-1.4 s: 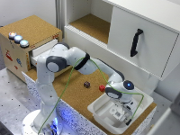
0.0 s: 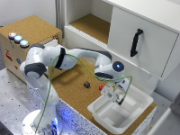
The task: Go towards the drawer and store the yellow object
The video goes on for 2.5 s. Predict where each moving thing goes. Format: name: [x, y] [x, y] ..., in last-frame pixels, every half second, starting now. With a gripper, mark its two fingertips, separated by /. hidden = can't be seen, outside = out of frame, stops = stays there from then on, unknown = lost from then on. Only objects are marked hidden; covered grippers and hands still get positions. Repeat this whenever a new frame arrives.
yellow die: [114, 87] [103, 75] [94, 65] hidden hidden [56, 49]
gripper: [117, 87]/[113, 85] [105, 75]/[102, 72] [94, 63]/[90, 61] [80, 53]/[76, 52] [66, 46]/[62, 46] [58, 47]/[54, 48]

